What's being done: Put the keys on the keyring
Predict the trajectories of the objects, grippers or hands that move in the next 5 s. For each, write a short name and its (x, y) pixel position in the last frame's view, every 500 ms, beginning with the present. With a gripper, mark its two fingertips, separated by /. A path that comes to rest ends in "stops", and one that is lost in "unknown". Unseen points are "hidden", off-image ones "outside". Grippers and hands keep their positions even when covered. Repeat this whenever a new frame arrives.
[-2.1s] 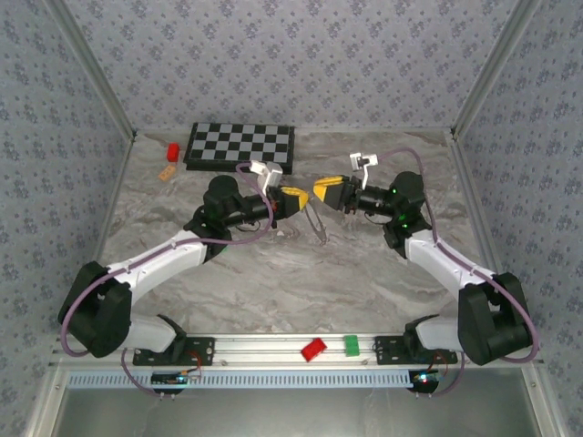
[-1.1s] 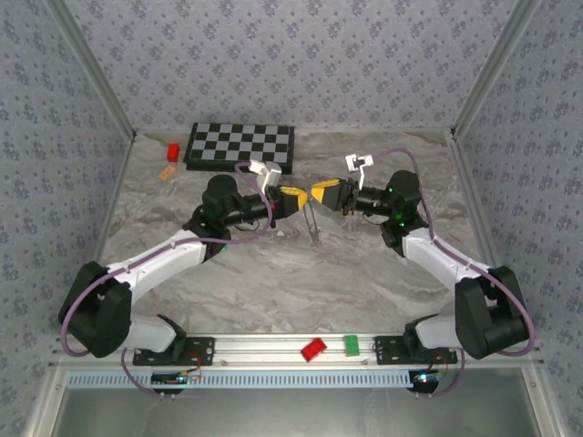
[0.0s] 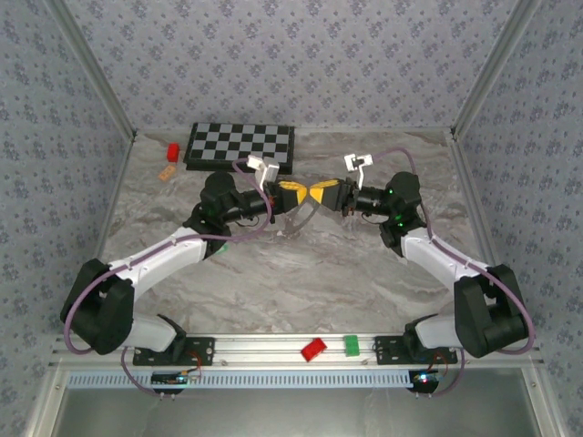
metal keyring with chain: (302, 217) (306, 218) (310, 218) (309, 222) (307, 225) (308, 225) (311, 233) (313, 240) stops
robot's left gripper: (305, 188)/(305, 188) (305, 188)/(305, 188) (305, 188)/(305, 188) (298, 181)/(305, 189) (293, 177)/(299, 184) (289, 178)/(298, 185) (243, 196)/(260, 197) (197, 235)/(210, 228) (202, 250)/(214, 244) (217, 250)/(228, 244) (217, 247)/(228, 242)
robot's right gripper: (310, 191)/(311, 190) (310, 193)/(310, 191) (311, 192)/(311, 192) (312, 198)/(312, 198) (313, 199)/(313, 199) (314, 201)/(314, 201) (317, 211)/(317, 211) (323, 217)/(323, 217) stops

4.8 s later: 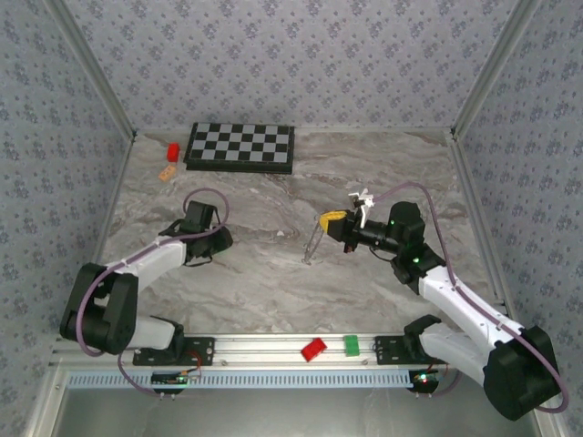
robot's left gripper: (215, 244)/(226, 239) (232, 254)/(242, 250) (218, 245)/(228, 239) (220, 248)/(230, 243) (252, 258)/(263, 253) (233, 246)/(244, 243) (239, 256)/(249, 255) (245, 258)/(253, 257) (250, 262)/(257, 261) (250, 265)/(255, 265) (250, 266)/(254, 266)

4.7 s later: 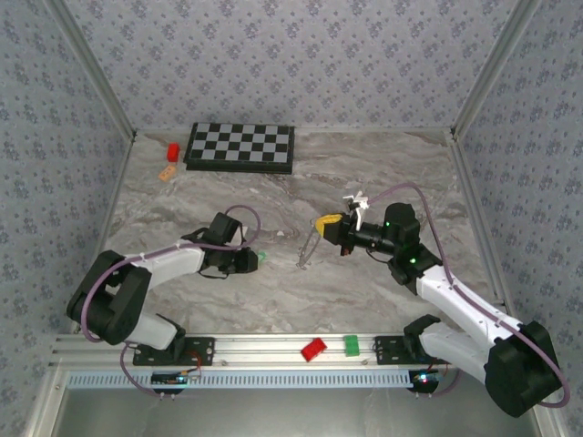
key with green tag: (260, 258) (260, 258) (260, 258) (259, 258) (254, 256) (258, 237) (278, 228) (288, 228) (293, 231) stops
robot's left gripper: (250, 266)/(255, 265) (250, 265)/(255, 265) (250, 266)/(253, 266) (252, 266)/(252, 266) (249, 256)/(249, 256) (254, 225)/(255, 225) (280, 217)/(280, 217) (290, 223)/(290, 223) (292, 223)/(292, 223) stops
robot's right gripper: (316, 223)/(316, 223) (316, 223)/(316, 223) (316, 224)/(316, 224) (316, 224)/(316, 224) (316, 224)/(316, 224) (316, 221)/(316, 221) (317, 219)/(317, 219) (311, 217)/(311, 217) (305, 228)/(305, 228) stops

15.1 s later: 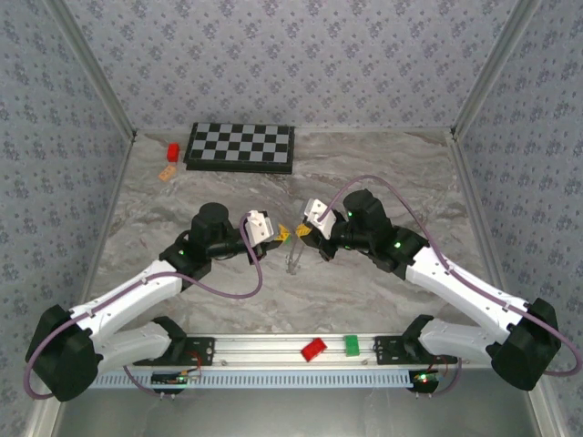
metal keyring with chain: (294, 252) (294, 252) (292, 252) (293, 251) (293, 250) (293, 249) (294, 241) (290, 231) (289, 229) stops
key with green tag: (289, 239) (289, 237) (289, 239) (290, 238) (291, 236) (291, 235) (290, 227) (286, 216) stops
robot's left gripper: (287, 232)/(287, 232) (286, 231)/(286, 231) (287, 233)/(287, 233) (288, 234)/(288, 235) (290, 237)/(290, 237) (288, 231)/(291, 240) (278, 209)/(286, 224) (279, 192)/(284, 200) (286, 198)/(290, 205) (288, 200)/(290, 204) (290, 202)/(292, 206)
robot's right gripper: (298, 232)/(298, 232) (298, 232)/(298, 232) (297, 232)/(297, 232) (296, 234)/(296, 234) (298, 233)/(298, 233) (298, 227)/(298, 227) (299, 219)/(299, 219) (295, 207)/(295, 207) stops

